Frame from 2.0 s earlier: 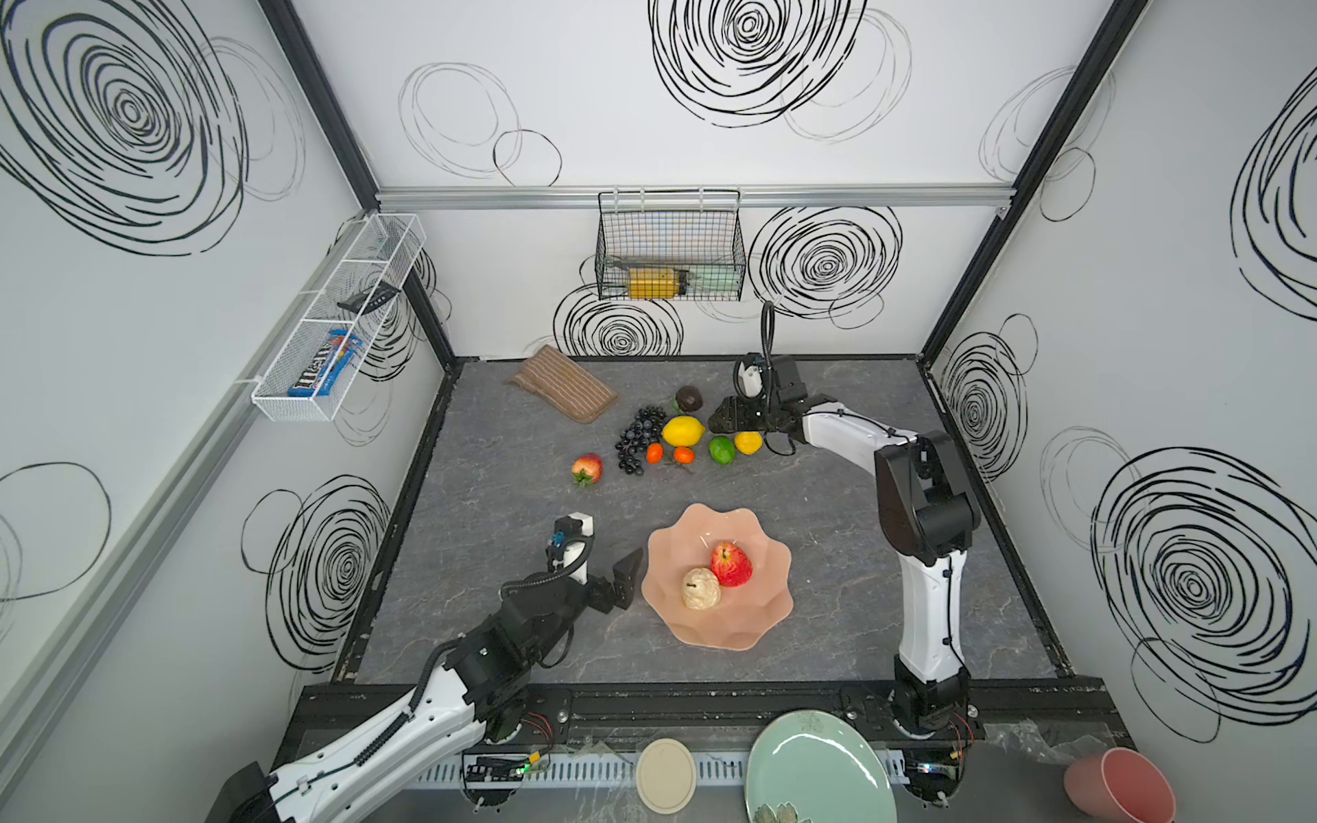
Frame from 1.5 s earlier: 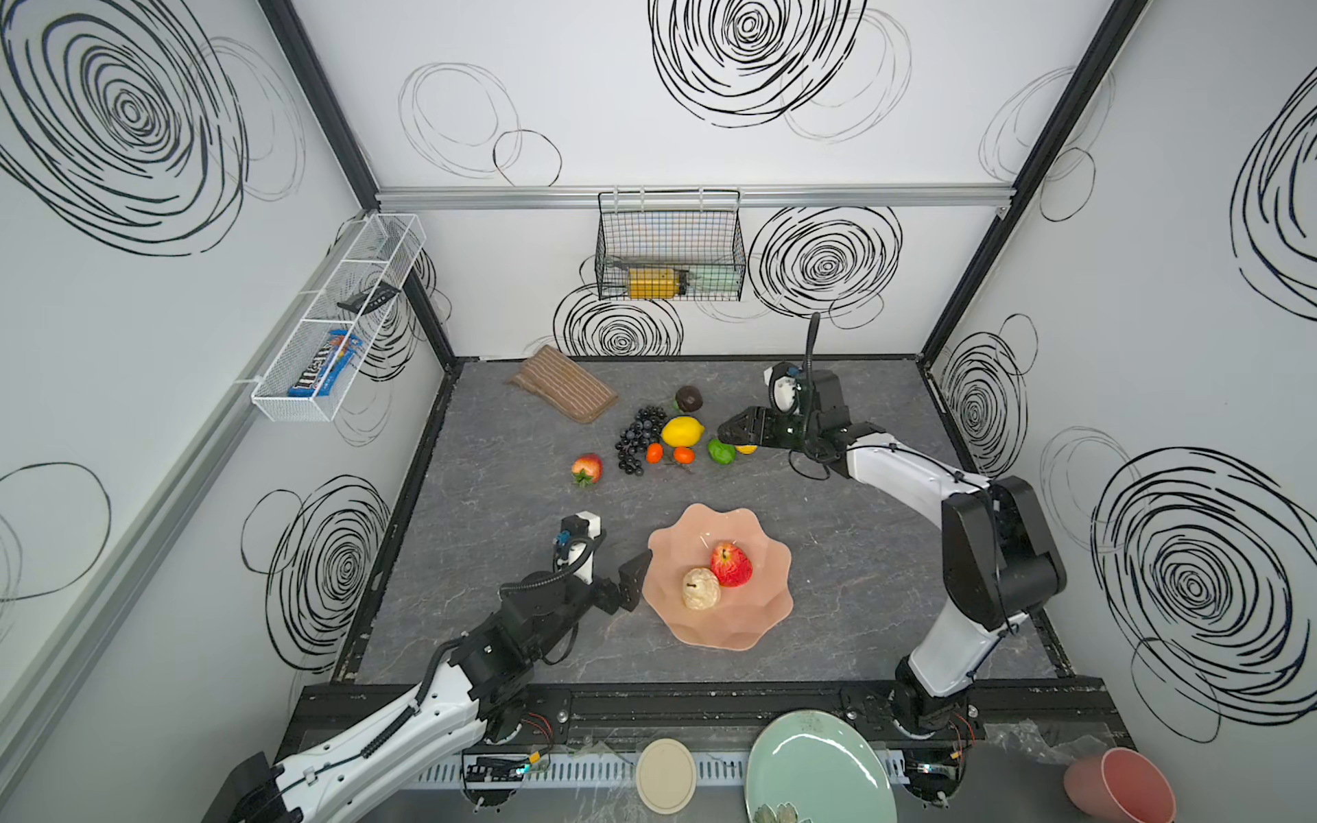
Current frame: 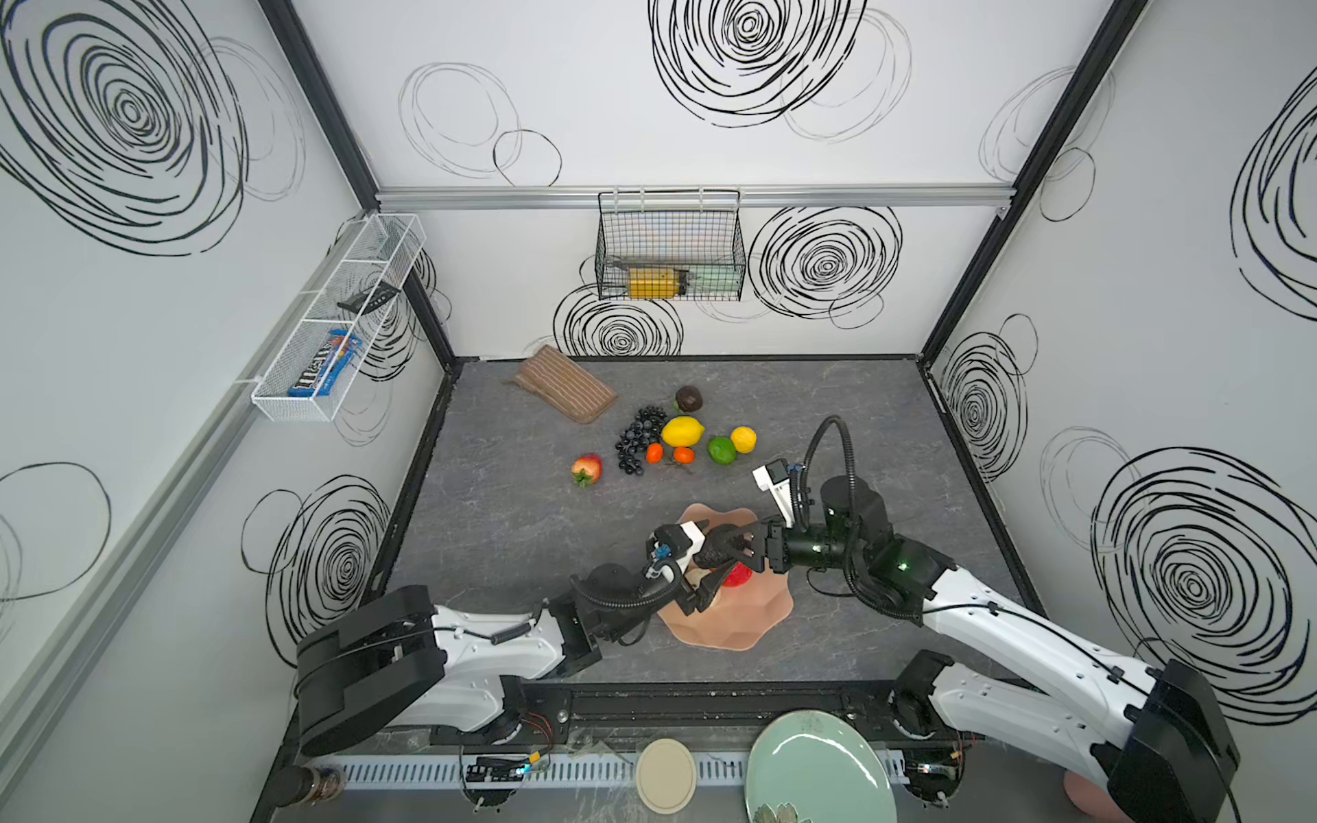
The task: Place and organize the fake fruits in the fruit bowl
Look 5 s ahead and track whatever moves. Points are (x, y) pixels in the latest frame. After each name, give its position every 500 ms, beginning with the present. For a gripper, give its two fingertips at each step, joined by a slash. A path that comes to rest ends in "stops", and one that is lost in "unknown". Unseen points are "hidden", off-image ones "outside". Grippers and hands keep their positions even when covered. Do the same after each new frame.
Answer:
dark avocado: (722, 545) (721, 545) (713, 574) (725, 602) hidden hidden hidden (717, 605) stops
robot's left gripper: (708, 522)/(737, 558) (714, 528)/(735, 554) (722, 529)/(743, 555) (739, 580)/(759, 609) (743, 596)/(760, 626) (738, 594)/(756, 624) (739, 589)/(758, 622) (740, 585)/(760, 617) (738, 557)/(760, 587) (674, 522)/(706, 539) (666, 539)/(695, 547)
robot's right gripper: (715, 543)/(729, 538) (712, 542)/(731, 535) (787, 483)/(830, 479) (809, 520)/(852, 525) (815, 523)/(855, 527) (814, 523)/(854, 527) (814, 523)/(854, 527) (814, 523)/(854, 527) (812, 524)/(852, 529) (799, 518)/(838, 522) (797, 514)/(835, 516)

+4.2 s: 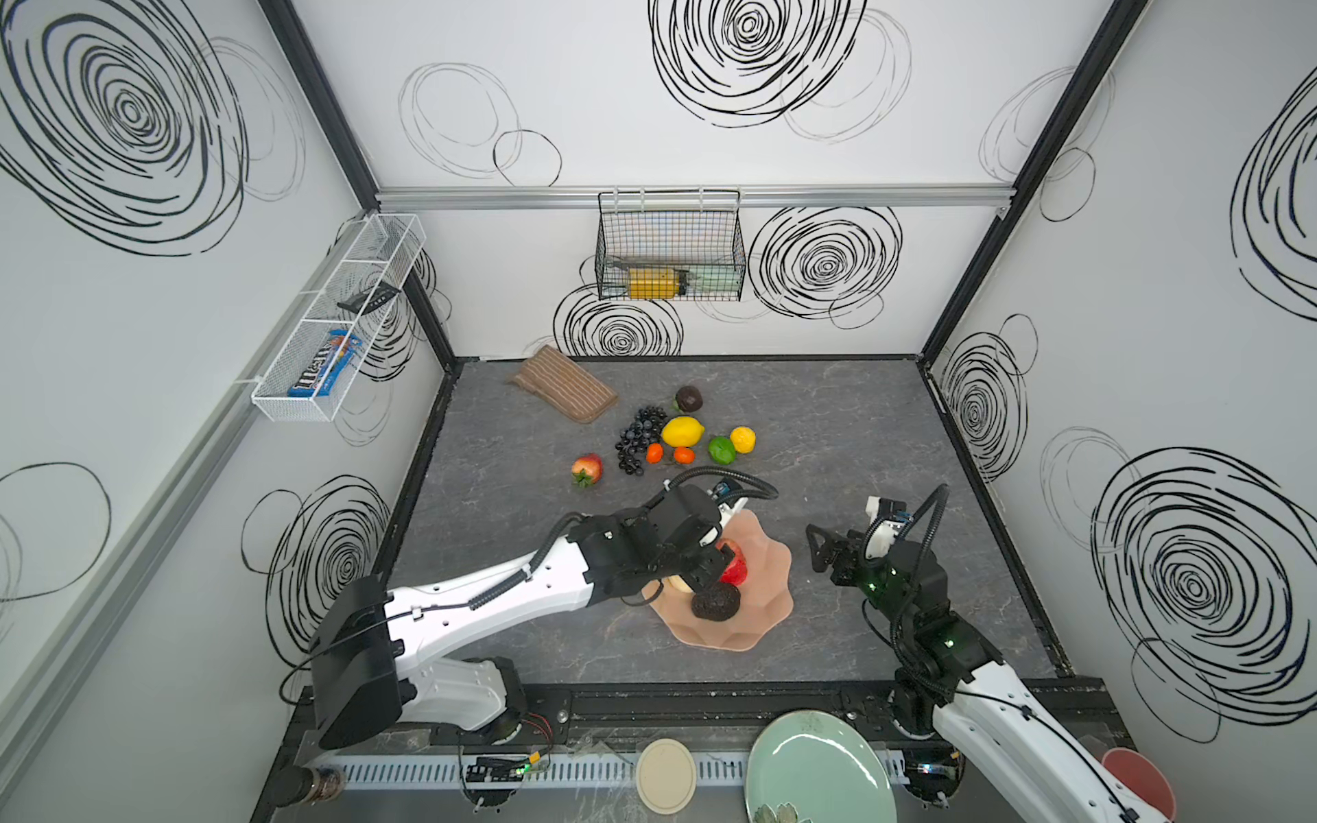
robot's left gripper: (706, 531)/(731, 556) (669, 534)/(699, 545) (667, 539)/(696, 546) (680, 544)/(704, 550) (676, 545)/(710, 557) (673, 555)/(709, 570) (678, 559)/(708, 571) (681, 549)/(710, 565) (685, 560)/(711, 584) (695, 560)/(720, 587) (697, 561)/(722, 589)
robot's right gripper: (808, 528)/(847, 534) (797, 515)/(835, 518) (797, 516)/(835, 518) (797, 521)/(834, 524) (796, 522)/(834, 525) (796, 522)/(834, 525) (796, 523)/(834, 525) (772, 510)/(803, 508) (713, 540)/(736, 533) (702, 539)/(717, 533) (703, 537)/(711, 534)

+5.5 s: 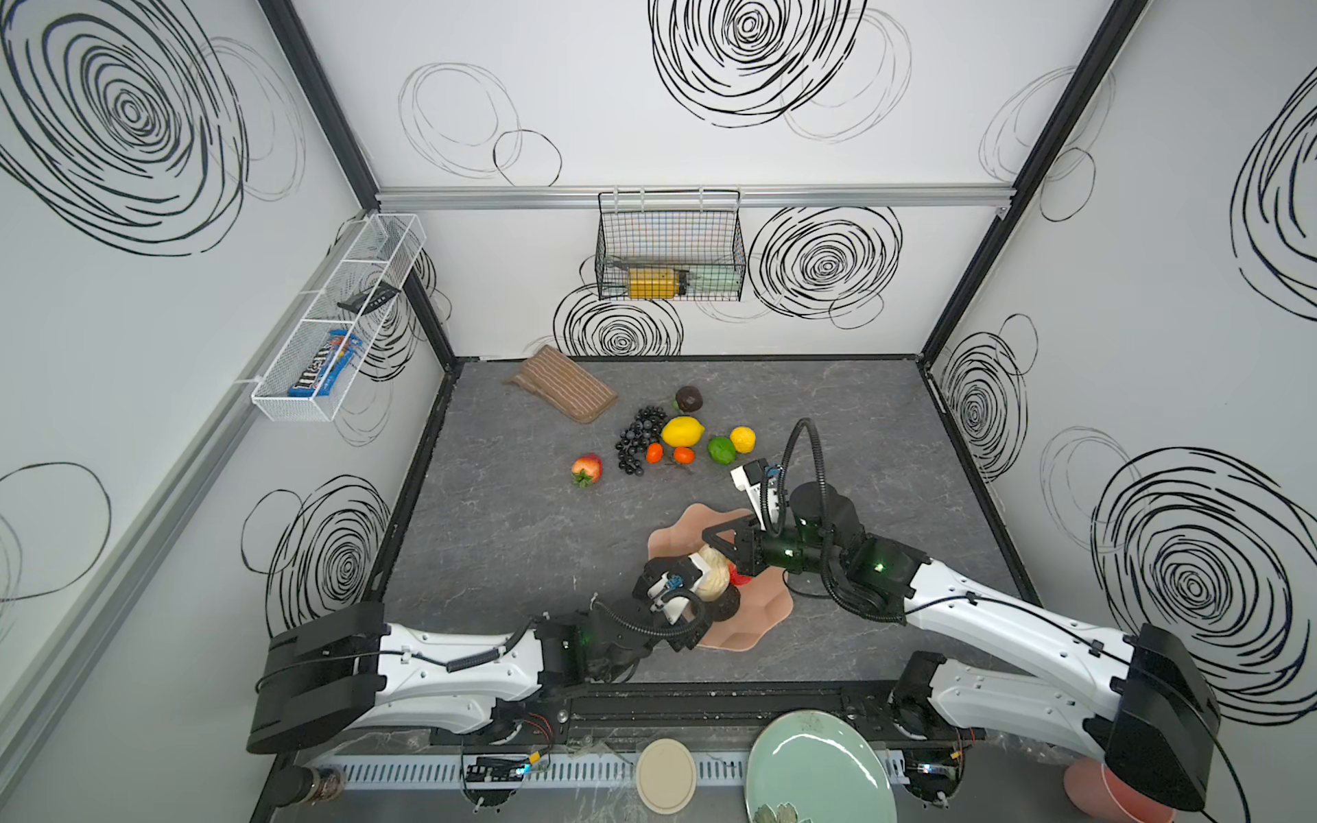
robot's left gripper: (691, 556)/(724, 593) (630, 539)/(675, 575) (607, 536)/(655, 567) (604, 536)/(651, 565) (604, 537)/(651, 566) (602, 537)/(649, 564) (587, 528)/(636, 546) (575, 525)/(623, 539) (581, 529)/(630, 545) stops
robot's right gripper: (703, 536)/(705, 535) (679, 530)/(681, 529) (676, 529)/(678, 528) (678, 544)/(680, 542) (675, 544)/(685, 538) (675, 546)/(694, 533) (730, 458)/(761, 452) (737, 427)/(767, 427) (729, 435)/(758, 435) (706, 451)/(734, 447) (707, 452)/(735, 447)

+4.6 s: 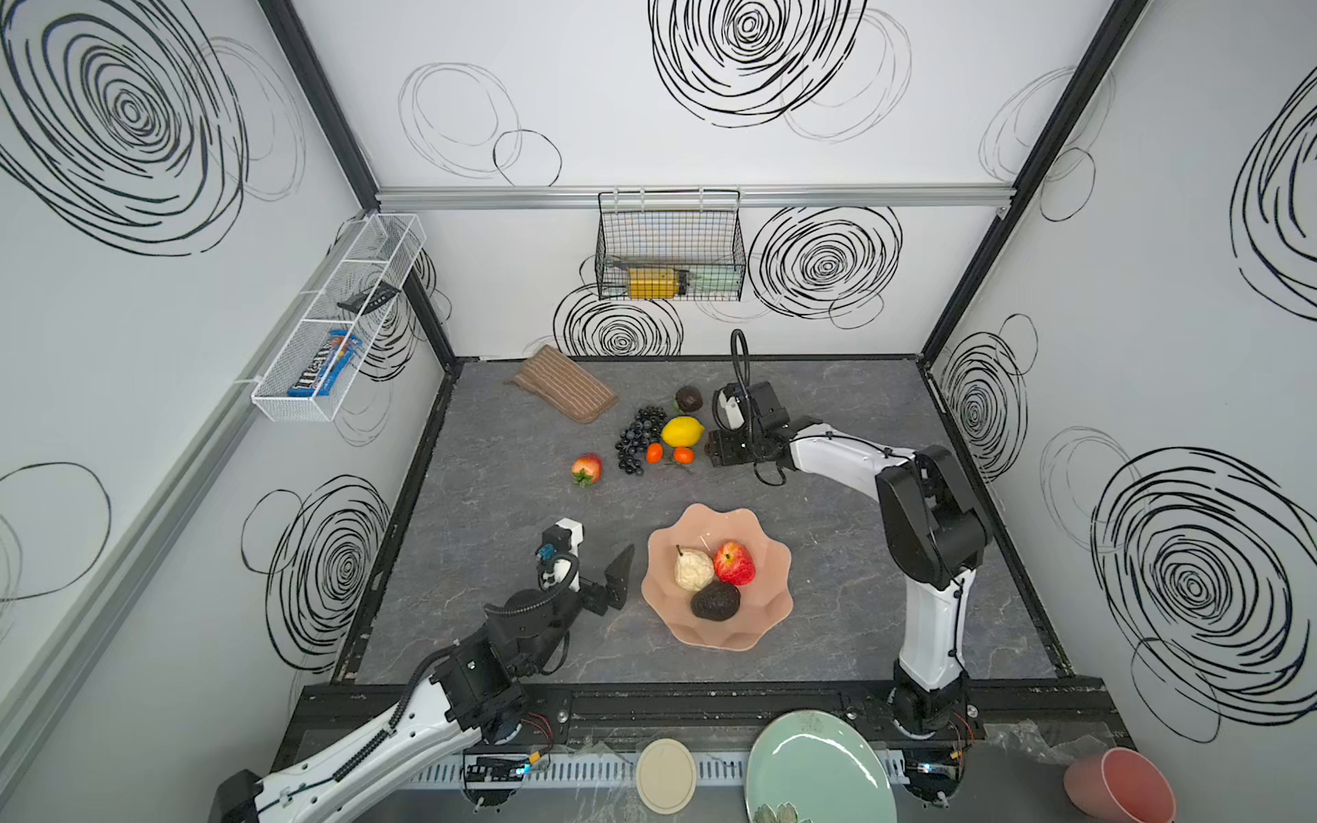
green lime: (722, 449) hidden hidden hidden (726, 469) (712, 512) (708, 528) (707, 535) stops
robot's right gripper: (707, 449)/(736, 444) (706, 452)/(734, 448) (703, 450)/(730, 445) (706, 452)/(728, 447) (714, 462)/(738, 455) (704, 524)/(726, 510) (700, 534)/(722, 519) (700, 537)/(725, 519) (701, 535)/(728, 515) (708, 448)/(742, 439) (689, 433)/(723, 420)

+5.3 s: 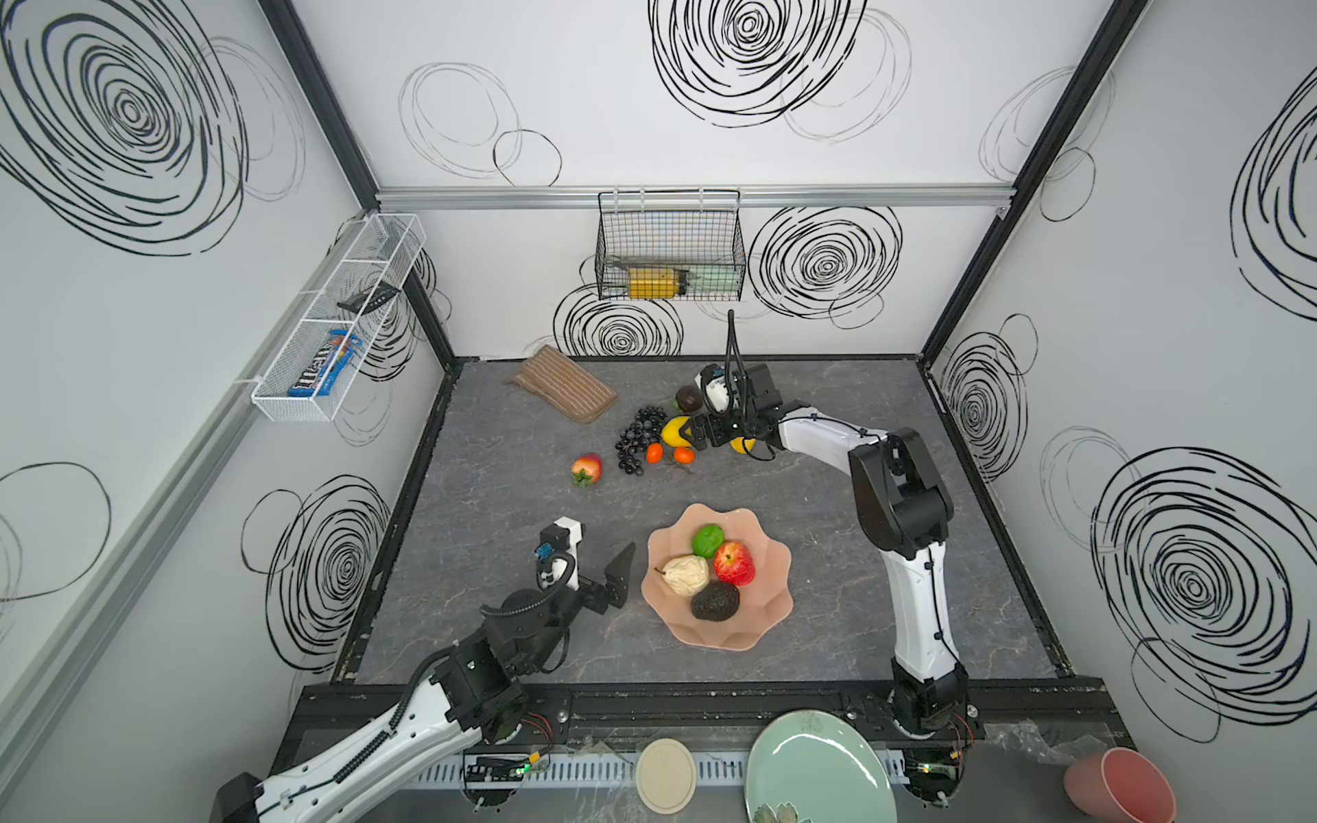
large yellow lemon: (683, 432) (682, 432) (679, 434) (680, 439) (689, 440) (695, 465) (703, 514) (704, 544) (705, 548) (715, 553) (747, 575)
robot's left gripper: (584, 527)/(632, 544) (585, 528)/(633, 545) (586, 528)/(634, 545) (586, 528)/(634, 546) (591, 530)/(639, 548) (630, 522)/(671, 553) (668, 506)/(702, 557) (695, 527)/(718, 579) (701, 532)/(717, 569) (703, 532)/(719, 567) (735, 550)/(751, 587)
robot's right gripper: (680, 432)/(712, 417) (670, 434)/(698, 419) (665, 438)/(689, 422) (669, 443)/(688, 430) (682, 434)/(702, 423) (691, 470)/(709, 460) (701, 528)/(717, 511) (696, 554)/(712, 534) (697, 558)/(712, 538) (703, 545)/(727, 519) (786, 489)/(826, 481)

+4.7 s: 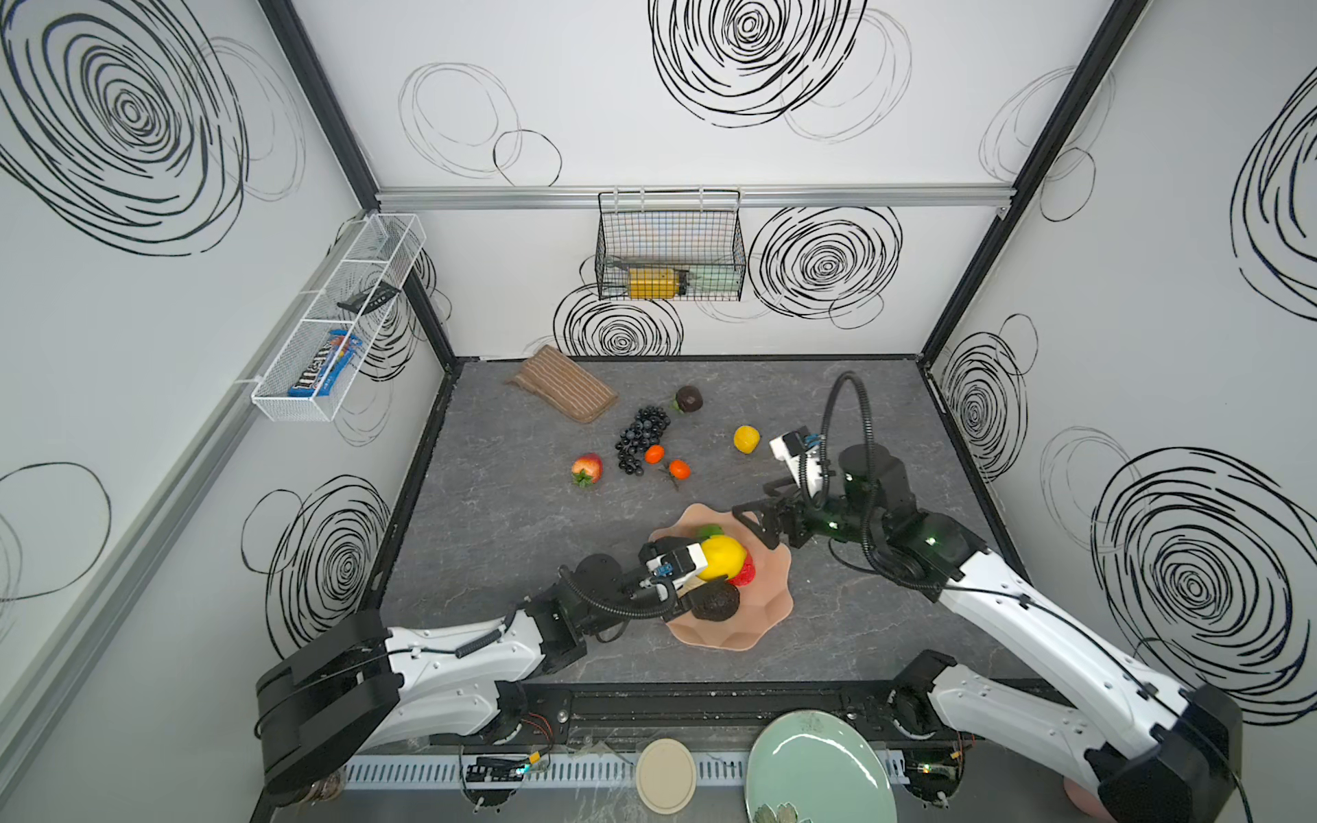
large yellow lemon: (720, 556) (758, 585) hidden hidden hidden hidden hidden (755, 601) stops
robot's left gripper: (709, 540)/(725, 575) (749, 563)/(762, 600) (757, 582)/(765, 619) (758, 585)/(763, 621) (759, 583)/(764, 624) (758, 581)/(763, 628) (757, 558)/(769, 613) (623, 484)/(665, 503) (572, 522)/(612, 524) stops
robot's right gripper: (734, 511)/(765, 489) (791, 494)/(834, 489) (808, 496)/(850, 493) (810, 500)/(852, 498) (810, 501)/(853, 500) (810, 501)/(852, 500) (808, 502)/(850, 502) (794, 473)/(837, 478) (764, 449)/(803, 460) (738, 437)/(769, 448) (730, 431)/(761, 442)

